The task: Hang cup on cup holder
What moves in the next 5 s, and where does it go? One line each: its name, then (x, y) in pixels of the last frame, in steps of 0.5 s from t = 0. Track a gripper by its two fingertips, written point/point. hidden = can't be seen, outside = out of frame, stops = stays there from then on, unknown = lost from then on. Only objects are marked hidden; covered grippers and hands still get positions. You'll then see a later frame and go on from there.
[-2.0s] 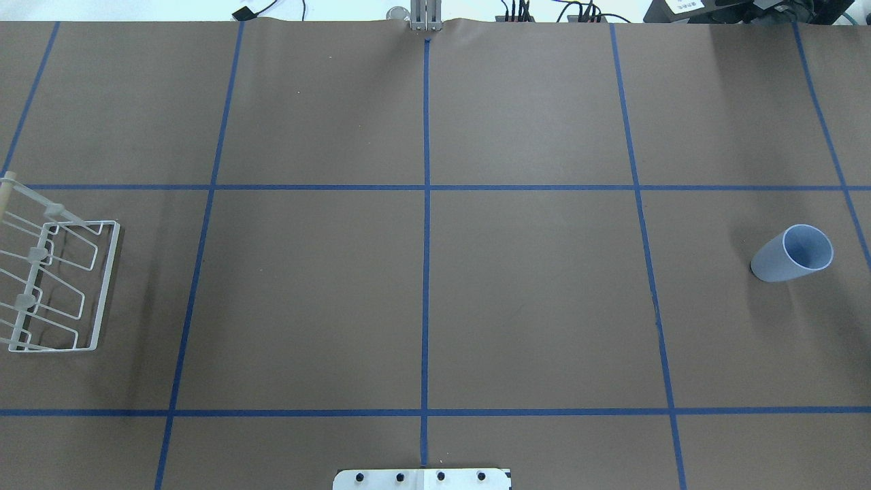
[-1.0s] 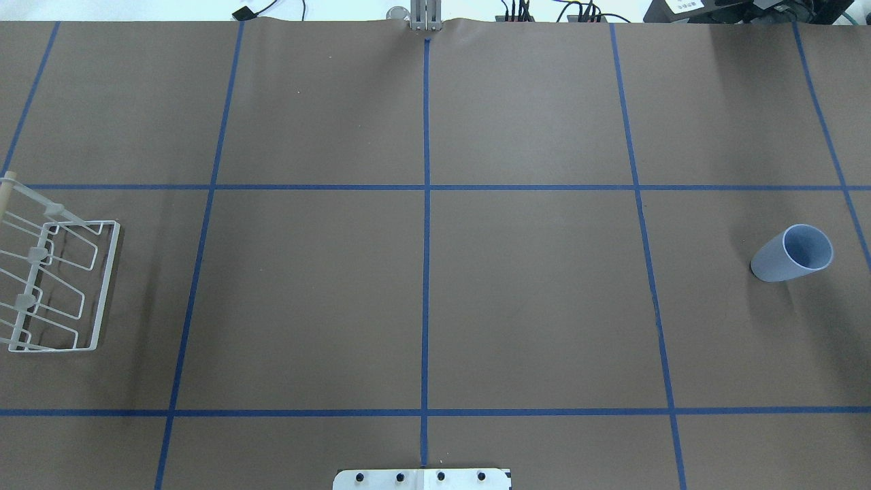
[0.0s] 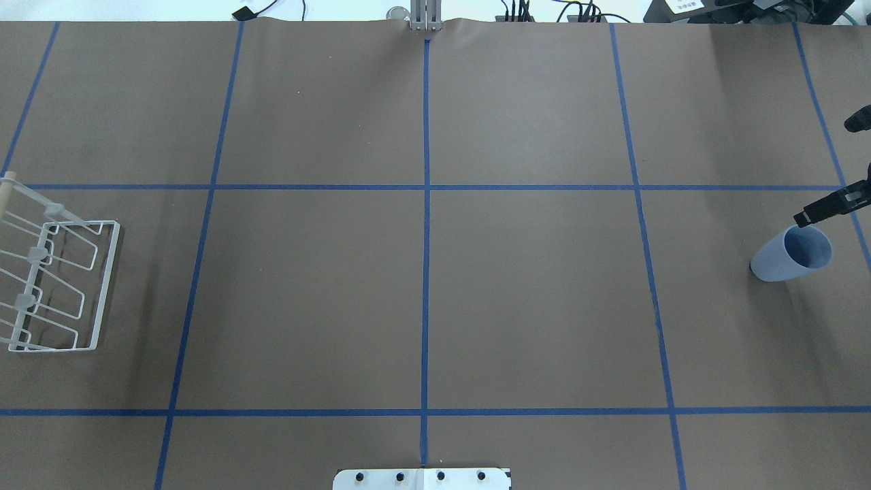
light blue cup: (792, 253) (792, 253) (788, 251) (777, 223) (736, 164) (702, 105) (667, 67) (587, 57) (517, 60) (479, 73) (424, 111)
robot's left gripper: outside outside outside outside outside outside outside (27, 39)/(60, 18) (178, 57)/(201, 18) (250, 100)/(263, 46) (327, 157)/(322, 99)
robot's right gripper: (798, 220)/(839, 204) (803, 239)/(839, 225) (806, 242)/(813, 240) (813, 222)/(815, 222) (758, 158)/(759, 158) (722, 99)/(724, 99) (700, 61)/(702, 61) (613, 62)/(615, 63) (548, 68)/(549, 69) (516, 88)/(518, 89) (465, 125)/(465, 126)

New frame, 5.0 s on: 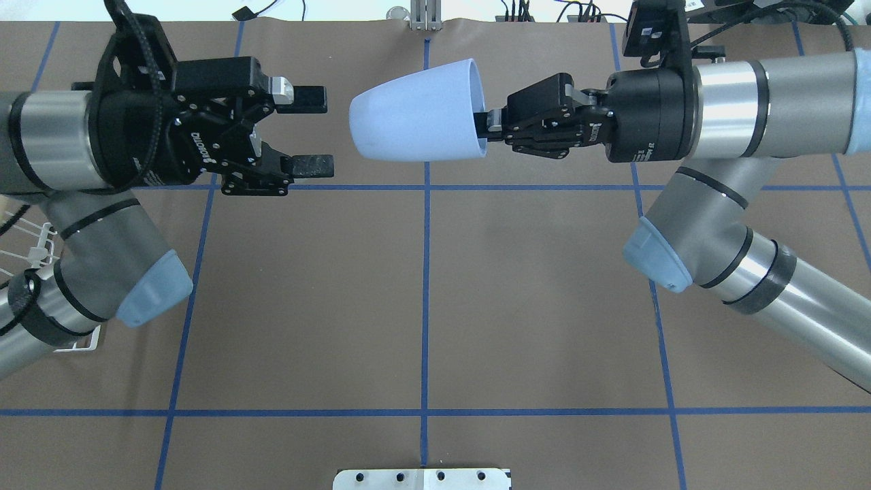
light blue cup: (421, 114) (409, 136) (401, 150) (398, 148) (395, 146) (395, 142) (396, 138) (394, 135) (373, 138) (351, 141) (248, 129)
robot's left gripper: (332, 161)/(325, 102) (358, 181)/(341, 119) (363, 177)/(346, 117) (372, 181)/(356, 125) (374, 177)/(357, 126) (372, 172)/(354, 120) (370, 170)/(352, 118) (372, 164)/(362, 114) (378, 152)/(393, 110) (324, 154)/(361, 129) (201, 129)/(251, 115)
robot's right gripper: (462, 128)/(462, 130) (443, 159)/(443, 161) (441, 164)/(442, 165) (439, 162)/(439, 164) (437, 159)/(438, 163) (451, 140)/(456, 169) (528, 98)/(539, 141) (675, 51)/(696, 91) (787, 61)/(809, 90) (826, 80)/(857, 100) (864, 90)/outside

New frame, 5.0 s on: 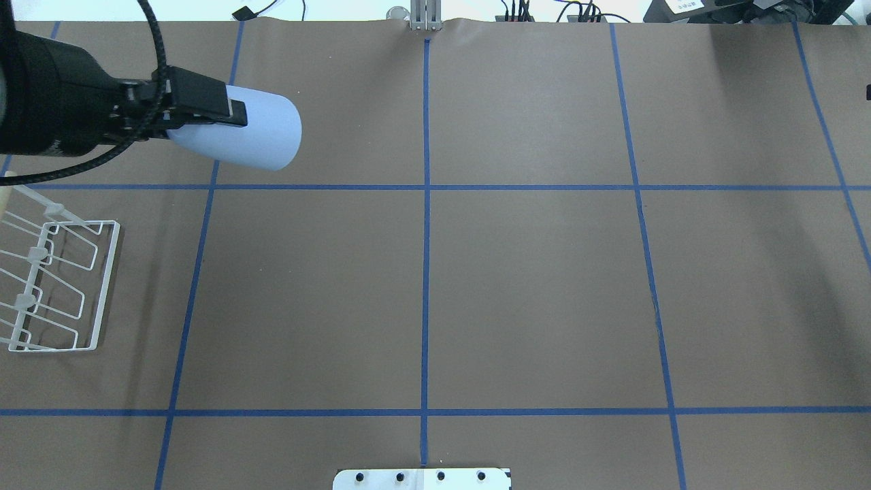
light blue cup: (240, 128) (157, 155) (91, 182) (77, 155) (38, 153) (24, 146) (24, 149) (22, 157) (26, 167) (30, 180) (38, 189)
robot's left gripper: (192, 129)/(243, 117) (95, 143)/(156, 148) (36, 162)/(99, 174) (33, 130)/(92, 139) outside/(41, 136) outside/(26, 138) outside/(27, 141) outside/(24, 150) outside/(29, 156) outside/(30, 171) (1, 175)/(44, 180)
robot's right gripper: (868, 92)/outside outside outside outside outside outside outside outside outside stops

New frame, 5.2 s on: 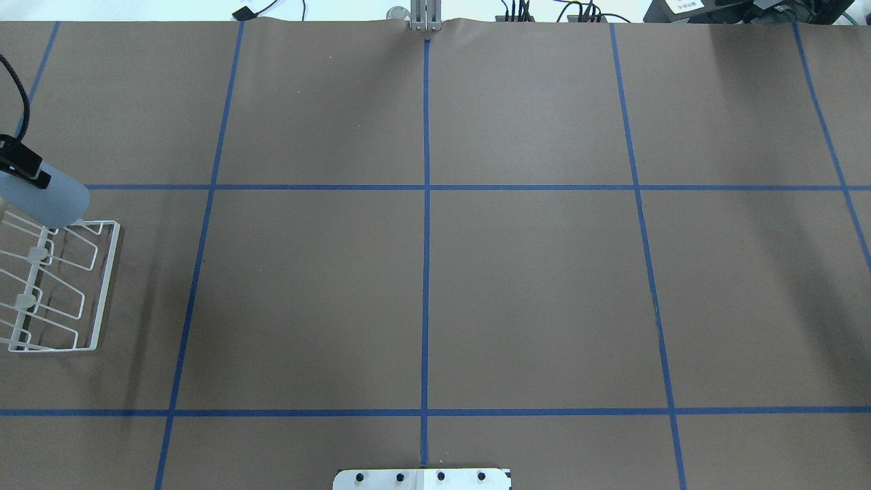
light blue cup: (41, 192) (53, 199) (66, 206) (81, 223) stops
robot's left gripper: (4, 178)/(46, 183) (17, 187)/(59, 193) (30, 182)/(75, 190) (29, 170)/(85, 181) (2, 105)/(63, 119) outside outside outside outside stops

